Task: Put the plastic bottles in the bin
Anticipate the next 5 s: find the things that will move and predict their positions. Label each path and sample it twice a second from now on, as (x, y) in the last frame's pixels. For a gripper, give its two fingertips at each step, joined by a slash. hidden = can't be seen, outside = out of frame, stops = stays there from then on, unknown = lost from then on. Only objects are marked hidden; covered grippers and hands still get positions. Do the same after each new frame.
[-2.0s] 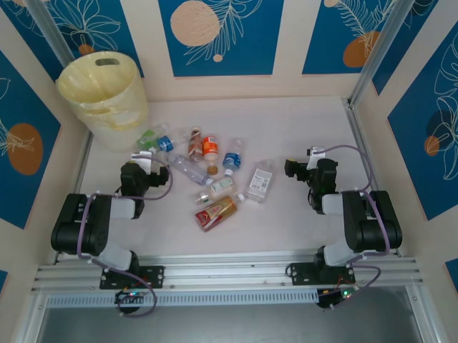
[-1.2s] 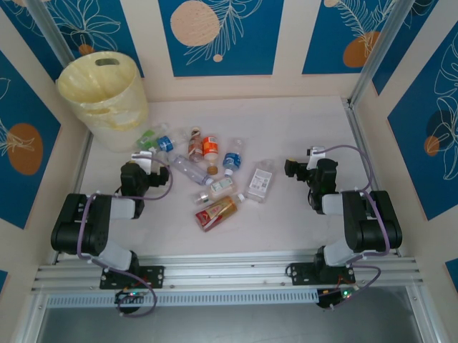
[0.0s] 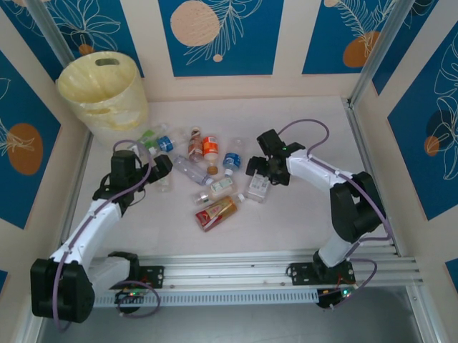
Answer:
clear square bottle with white label: (260, 180) (260, 179) (258, 164) (252, 152) (244, 145) (239, 143) (215, 121) (158, 73) (107, 54) (89, 69) hidden
robot's left gripper: (147, 172)/(167, 162) (153, 176)/(173, 166) (177, 171)/(196, 168) (224, 159)/(236, 165) (237, 156)/(246, 164) (237, 154)/(244, 159) (214, 143)/(223, 145) (156, 86)/(170, 86) (106, 71)/(121, 67) (94, 85)/(108, 80) (104, 93)/(117, 89)
robot's right gripper: (253, 172)/(277, 179) (250, 174)/(273, 181) (253, 166)/(272, 173) (236, 141)/(254, 148) (230, 137)/(247, 145) (231, 134)/(248, 143) (266, 116)/(283, 130) (277, 127)/(295, 141) (275, 127)/(293, 141) (272, 129)/(290, 142) (265, 133)/(283, 146)

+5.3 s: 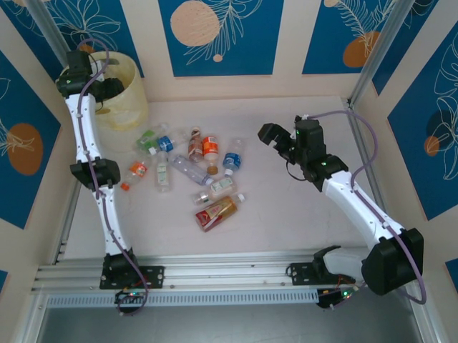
clear bottle with blue label: (233, 156) (233, 156) (233, 156) (233, 156) (233, 156) (233, 156) (234, 156) (229, 153) (220, 146) (214, 143) (203, 120)
robot's left gripper: (108, 96)/(120, 91) (109, 96)/(123, 91) (108, 88)/(124, 81) (99, 66)/(122, 57) (137, 72)/(163, 70) (168, 85)/(193, 85) (168, 114)/(192, 111) (187, 129)/(205, 125) (207, 130)/(219, 125) (217, 132)/(223, 129) (208, 113)/(215, 110)
robot's right gripper: (262, 131)/(281, 144) (261, 131)/(279, 144) (260, 131)/(279, 143) (260, 133)/(279, 144) (243, 161)/(264, 167) (221, 154)/(244, 158) (229, 163)/(246, 165) (229, 158)/(241, 157) (213, 156)/(223, 152) (205, 156)/(215, 150) (210, 150)/(226, 139)

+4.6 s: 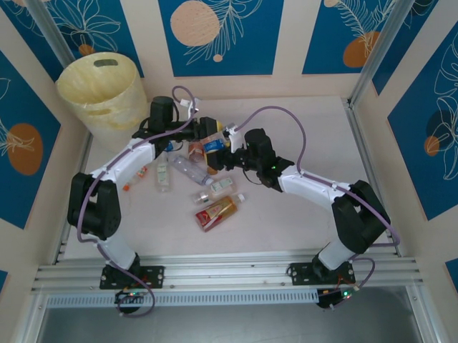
clear bottle with blue label: (213, 143) (200, 114) hidden hidden hidden hidden hidden hidden hidden hidden hidden
robot's left gripper: (217, 131)/(223, 128) (199, 99)/(208, 97) (116, 41)/(136, 41) (82, 55)/(101, 53) (77, 77)/(94, 76) (76, 86)/(99, 87) (78, 72)/(106, 68) (141, 62)/(169, 62) (175, 112)/(201, 112) (168, 151)/(192, 147) (166, 163)/(190, 158)
robot's right gripper: (205, 155)/(215, 149) (215, 145)/(232, 135) (230, 145)/(249, 139) (225, 151)/(243, 146) (216, 153)/(235, 148) (214, 155)/(233, 149) (215, 154)/(235, 149) (229, 159)/(250, 158) (230, 176)/(253, 185) (223, 196)/(245, 210) (222, 201)/(238, 213)

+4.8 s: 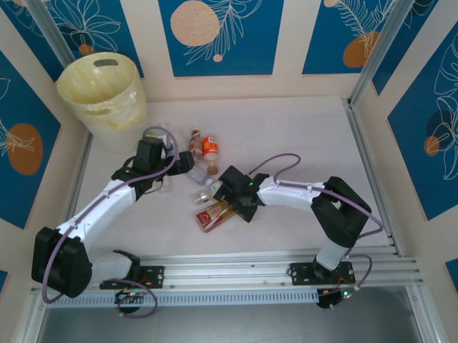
bottle with red and gold label: (218, 212) (225, 207) (232, 195) (241, 172) (235, 166) (237, 161) (225, 144) (181, 94) (128, 47) (102, 49) hidden
robot's left gripper: (166, 163)/(190, 158) (171, 161)/(194, 158) (198, 163)/(213, 167) (225, 168)/(233, 182) (233, 174)/(241, 187) (235, 169)/(241, 178) (215, 150)/(226, 156) (178, 102)/(194, 106) (122, 58)/(141, 58) (99, 76)/(116, 72) (106, 83)/(122, 78)
robot's right gripper: (221, 199)/(241, 214) (224, 199)/(236, 210) (241, 173)/(253, 182) (243, 154)/(256, 158) (232, 152)/(245, 153) (235, 146)/(252, 149) (258, 132)/(276, 141) (269, 140)/(285, 152) stops

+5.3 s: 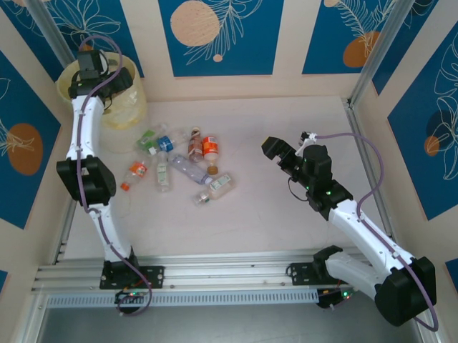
slim clear bottle with pale label: (162, 172) (162, 172) (162, 172) (162, 172) (162, 172) (164, 171) (163, 149) (142, 87) (106, 55) (82, 68) hidden
robot's left gripper: (105, 86)/(125, 78) (101, 84)/(126, 75) (120, 77)/(149, 76) (153, 150)/(179, 147) (152, 179)/(174, 173) (158, 183)/(173, 180) (159, 165)/(172, 164) (139, 98)/(154, 96) (103, 73)/(119, 70) (81, 83)/(96, 79) (80, 91)/(107, 83)
robot's right gripper: (266, 141)/(281, 152) (264, 142)/(280, 154) (254, 149)/(271, 158) (252, 148)/(270, 157) (247, 148)/(266, 153) (246, 149)/(265, 153) (244, 150)/(263, 153) (239, 152)/(258, 153) stops

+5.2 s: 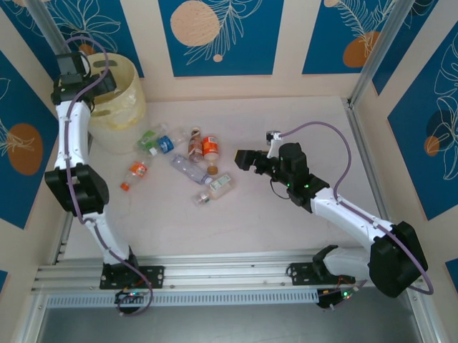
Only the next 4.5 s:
clear bottle with green and white label: (215, 189) (215, 189) (215, 189) (215, 189) (215, 190) (218, 187) (225, 177) (227, 160) (223, 157) (218, 152)
robot's left gripper: (79, 88)/(106, 80) (125, 67)/(154, 65) (173, 121)/(198, 122) (156, 152)/(181, 150) (152, 156)/(178, 153) (164, 155)/(188, 153) (188, 159)/(205, 163) (214, 168)/(224, 177) (219, 171)/(225, 177) (218, 170)/(222, 174)
robot's right gripper: (237, 152)/(256, 152) (236, 153)/(256, 153) (232, 161)/(253, 165) (215, 167)/(236, 181) (220, 177)/(237, 189) (224, 175)/(236, 184) (232, 157)/(244, 165) (229, 142)/(241, 148) (225, 138)/(236, 143) (221, 133)/(240, 141)

